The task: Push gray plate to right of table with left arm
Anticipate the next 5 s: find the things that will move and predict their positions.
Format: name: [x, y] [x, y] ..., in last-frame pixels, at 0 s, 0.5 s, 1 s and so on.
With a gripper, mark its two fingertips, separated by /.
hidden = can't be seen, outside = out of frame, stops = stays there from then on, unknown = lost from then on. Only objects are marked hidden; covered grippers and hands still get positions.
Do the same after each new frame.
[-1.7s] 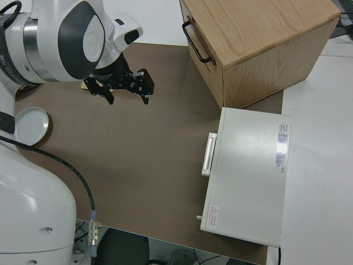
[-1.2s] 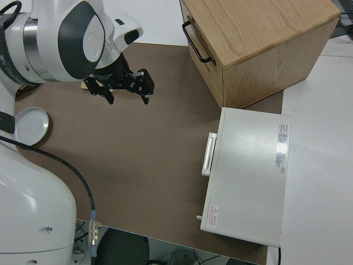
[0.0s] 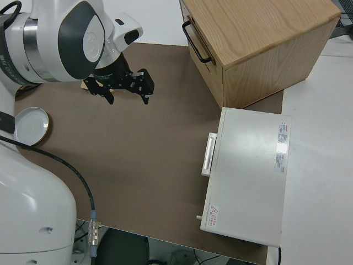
gray plate: [30, 126] [30, 126] [30, 126] [30, 126] [30, 126] [30, 126] [30, 126] [29, 127] [28, 128] [28, 128] [40, 132]
left gripper: outside outside outside outside [13, 125]/[3, 132] [15, 126]/[5, 132] [18, 128]/[8, 133] [17, 128]/[10, 132] [14, 127]/[12, 129] [14, 127]/[12, 129] [26, 130]/[24, 132]

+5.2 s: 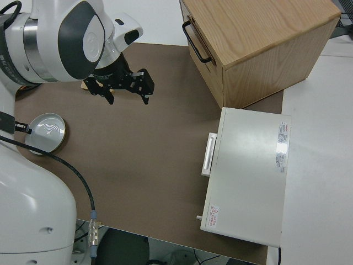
gray plate: [45, 134] [63, 140] [81, 143] [98, 145] [110, 148] [119, 150] [126, 151] [133, 153] [137, 153] stops
left gripper: [31, 131]/[30, 133] [48, 139]/[47, 140] [65, 142]/[63, 144] [81, 146]/[79, 147] [92, 149]/[90, 150] [102, 152]/[98, 153] [110, 153]/[102, 154] [119, 153]/[106, 156] [121, 152]/[104, 155] [114, 148]/[95, 150] [100, 142]/[80, 143]

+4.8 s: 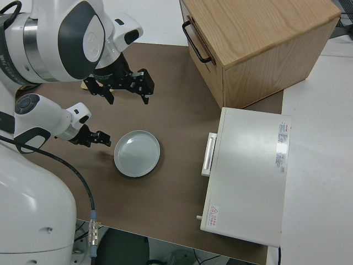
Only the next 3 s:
left gripper: [110, 146]/[90, 147] [85, 137]/[65, 137] [46, 126]/[27, 125] outside outside outside outside

